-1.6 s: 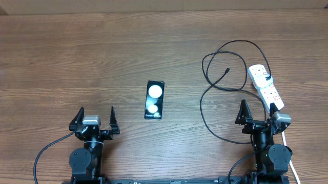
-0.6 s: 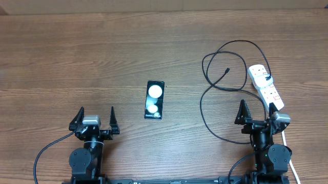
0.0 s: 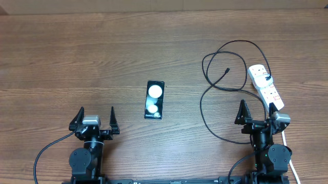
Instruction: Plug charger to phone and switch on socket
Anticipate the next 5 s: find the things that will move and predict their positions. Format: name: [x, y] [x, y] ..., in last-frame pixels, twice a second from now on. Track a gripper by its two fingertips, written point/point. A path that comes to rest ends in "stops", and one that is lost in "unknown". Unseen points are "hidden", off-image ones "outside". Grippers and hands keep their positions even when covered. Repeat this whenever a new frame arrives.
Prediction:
robot's left gripper: [84, 109]/[112, 108] [84, 109]/[112, 108] [84, 109]/[112, 108] [84, 109]/[112, 108] [86, 110]/[114, 110] [83, 113]/[112, 114] [83, 108]/[112, 109] [94, 86]/[123, 88] [133, 82]/[160, 86] [141, 94]/[165, 97] [142, 100]/[164, 103]

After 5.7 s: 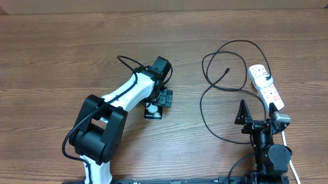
black Galaxy smartphone: [154, 100] [154, 100] [154, 100] [154, 100] [154, 101] [154, 102] [161, 103] [166, 103] stops
robot's left gripper: [144, 100]/[166, 103] [144, 99]/[166, 102] [144, 99]/[166, 102] [144, 100]/[165, 101] [147, 100]/[162, 101] [142, 104]/[165, 106] [149, 105]/[163, 106] [149, 107]/[170, 107] [152, 104]/[175, 106] [155, 104]/[177, 106] [156, 107]/[173, 109]

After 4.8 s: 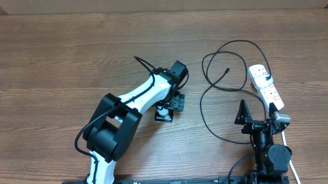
black Galaxy smartphone: [166, 103] [165, 104] [161, 105] [166, 104] [172, 101] [178, 95] [184, 87] stops
robot's left gripper: [153, 105]/[176, 108] [156, 107]/[173, 109] [153, 109]/[169, 109] [158, 109]/[174, 109] [166, 108]/[179, 106] [174, 102]/[183, 99] [182, 93]/[186, 89] [184, 91]/[186, 86] [184, 92]/[186, 86] [184, 93]/[186, 84] [183, 94]/[187, 82]

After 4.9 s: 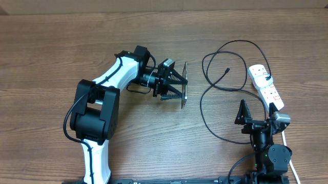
black Galaxy smartphone: [184, 85] [184, 85] [185, 85] [185, 84] [185, 83] [185, 79] [186, 76] [187, 75] [187, 75] [187, 75] [184, 73]
robot's left gripper: [183, 94]/[187, 82] [183, 94]/[187, 82] [183, 94]/[187, 82] [183, 94]/[187, 82] [184, 91]/[187, 81] [182, 88]/[188, 80] [184, 84]/[189, 74] [185, 84]/[190, 72] [185, 84]/[190, 72] [185, 83]/[189, 72] [183, 82]/[187, 70]
robot's right gripper: [244, 101]/[270, 103] [244, 101]/[270, 103] [244, 101]/[270, 103] [244, 101]/[270, 103] [244, 101]/[270, 103] [243, 101]/[269, 103] [225, 109]/[233, 107] [206, 116]/[220, 110] [175, 102]/[199, 95] [173, 88]/[198, 85] [180, 83]/[199, 80]

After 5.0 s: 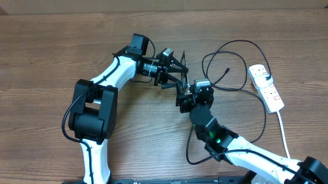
black Galaxy smartphone: [184, 73] [184, 73] [183, 73] [181, 72] [181, 73] [178, 76] [171, 75] [158, 85] [154, 90] [169, 84] [173, 81]
robot's left gripper: [183, 82]/[187, 70] [183, 82]/[187, 70] [183, 82]/[187, 70] [182, 81]/[186, 69] [182, 81]/[186, 69] [179, 77]/[184, 60] [131, 54]/[134, 40] [89, 94]/[99, 83] [82, 124]/[102, 116] [107, 111]/[107, 102] [147, 86]/[151, 75]
robot's right gripper: [180, 83]/[199, 80] [176, 82]/[192, 79] [178, 77]/[187, 75] [184, 76]/[186, 76] [185, 76]/[185, 76] [185, 76]/[185, 76] [180, 77]/[180, 77] [167, 90]/[167, 90] [161, 92]/[161, 92] [180, 84]/[180, 84] [183, 81]/[183, 81]

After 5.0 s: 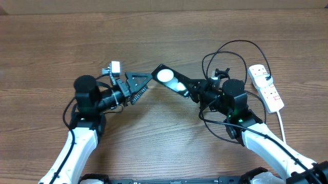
black Galaxy smartphone: [173, 81] [159, 85] [158, 85] [156, 84] [152, 89] [142, 96] [145, 99] stops
robot's left gripper: [147, 86]/[151, 75] [153, 85]/[155, 73] [154, 82]/[154, 76] [156, 80]/[156, 80] [146, 89]/[146, 88] [140, 93]/[140, 93] [145, 96]/[145, 96] stops
robot's right gripper: [183, 81]/[183, 81] [168, 87]/[168, 87] [166, 87]/[166, 87] [167, 85]/[167, 85] [170, 82]/[175, 98] [202, 78]/[221, 88] [212, 57]/[234, 67] [211, 70]/[227, 78] [215, 74]/[226, 81] [219, 75]/[222, 77] [223, 68]/[223, 68]

